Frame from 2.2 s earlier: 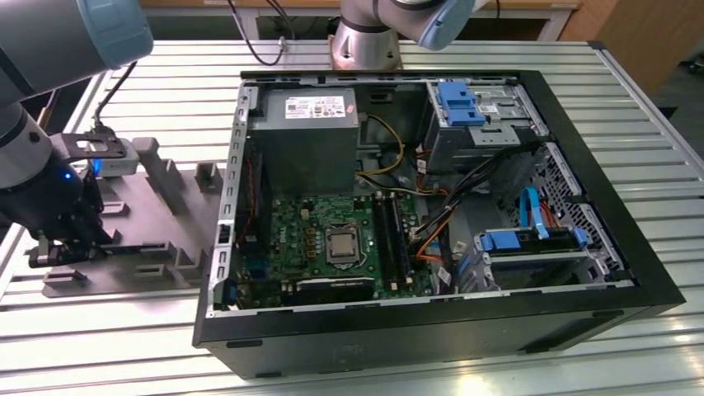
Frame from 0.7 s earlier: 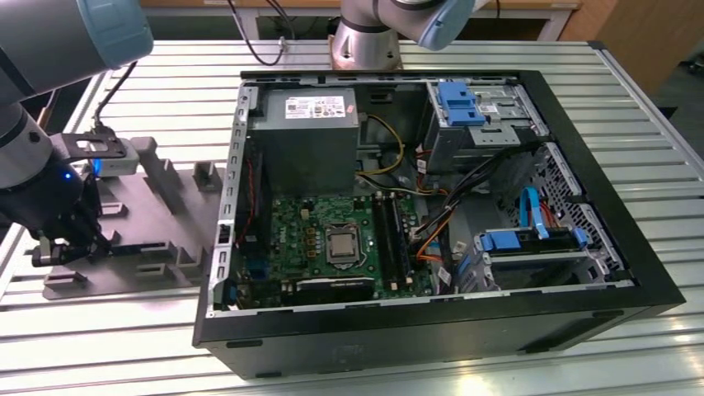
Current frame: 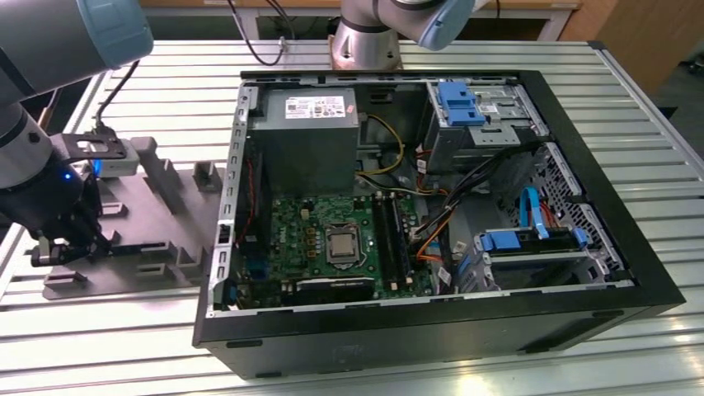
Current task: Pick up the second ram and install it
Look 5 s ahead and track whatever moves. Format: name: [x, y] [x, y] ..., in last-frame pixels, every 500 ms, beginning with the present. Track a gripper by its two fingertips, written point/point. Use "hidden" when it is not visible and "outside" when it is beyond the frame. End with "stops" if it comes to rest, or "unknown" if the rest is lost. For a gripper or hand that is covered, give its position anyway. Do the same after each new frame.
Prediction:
gripper: [105, 255]/[104, 257] [105, 255]/[104, 257] [105, 255]/[104, 257] [104, 255]/[103, 256] [102, 253]/[101, 254] [100, 251]/[99, 253] [98, 250]/[98, 251] [97, 249]/[97, 250] stops

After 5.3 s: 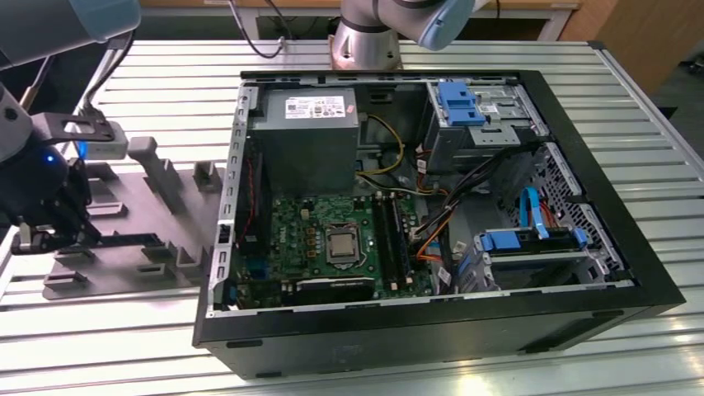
RAM stick: [107, 241] [106, 240] [105, 239] [104, 238] [103, 237] [102, 236] [101, 235] [100, 234] stops
gripper: [93, 246]/[93, 247] [92, 245]/[92, 246] [91, 244]/[91, 245] [90, 243]/[89, 244] [88, 242]/[88, 243] [87, 241]/[87, 242] [86, 240]/[86, 241] [85, 239]/[85, 240] stops

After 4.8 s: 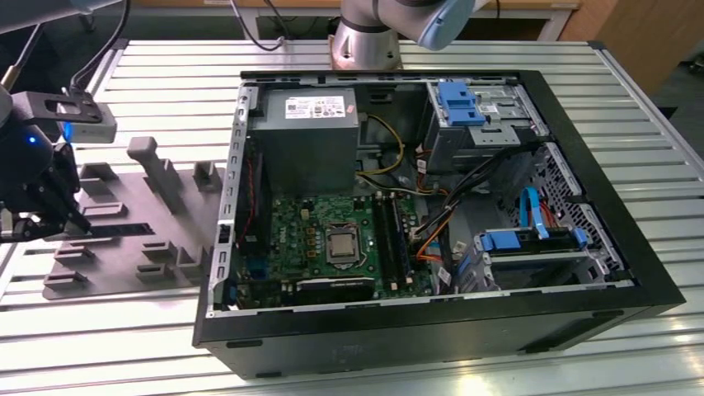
gripper: [82, 237]/[82, 238] [81, 235]/[80, 237] [80, 235]/[79, 236] [79, 234]/[78, 235] [78, 233]/[77, 234] [76, 232]/[76, 233] [75, 231]/[75, 232] [74, 230]/[74, 231] stops

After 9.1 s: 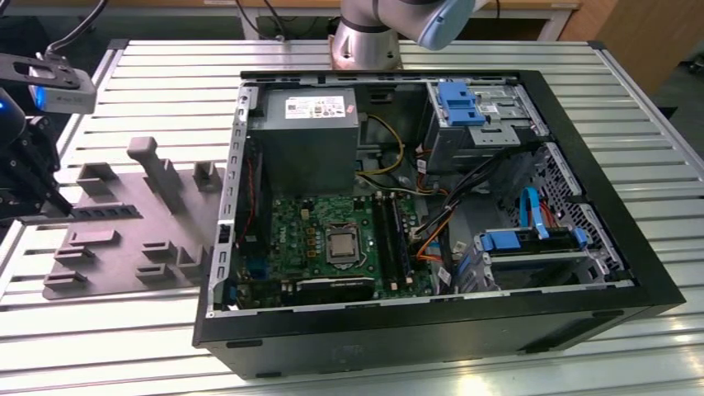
RAM stick: [80, 215] [80, 214] [79, 213] [78, 212] [77, 211] [76, 210] [75, 209] [73, 207] stops
gripper: [62, 220]/[62, 221] [62, 219]/[61, 220] [61, 218]/[60, 219] [60, 217]/[59, 219] [59, 216]/[58, 218] [57, 215]/[57, 217] [56, 214]/[55, 215] [54, 212]/[54, 214] [53, 211]/[52, 212] stops

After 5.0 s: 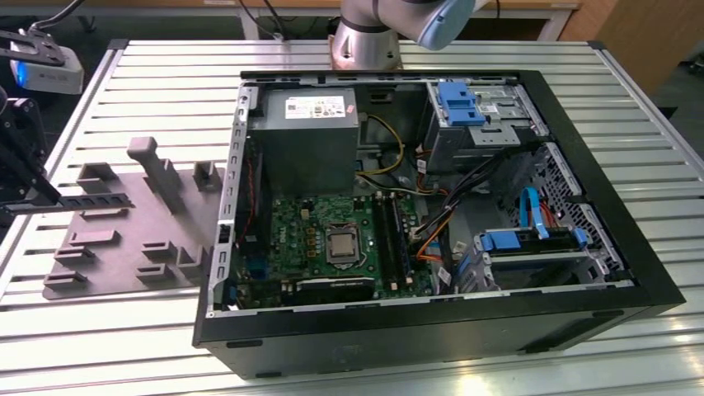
RAM stick: [69, 204] [68, 202] [67, 201] [66, 200] [65, 199] [63, 197] [63, 196] [62, 194] stops
gripper: [50, 208]/[49, 210] [48, 207]/[48, 209] [47, 206]/[47, 207] [46, 205]/[45, 206] [44, 203]/[44, 205] [43, 202]/[42, 204] [42, 201]/[41, 203] [41, 200]/[40, 202] [39, 199]/[38, 200] stops

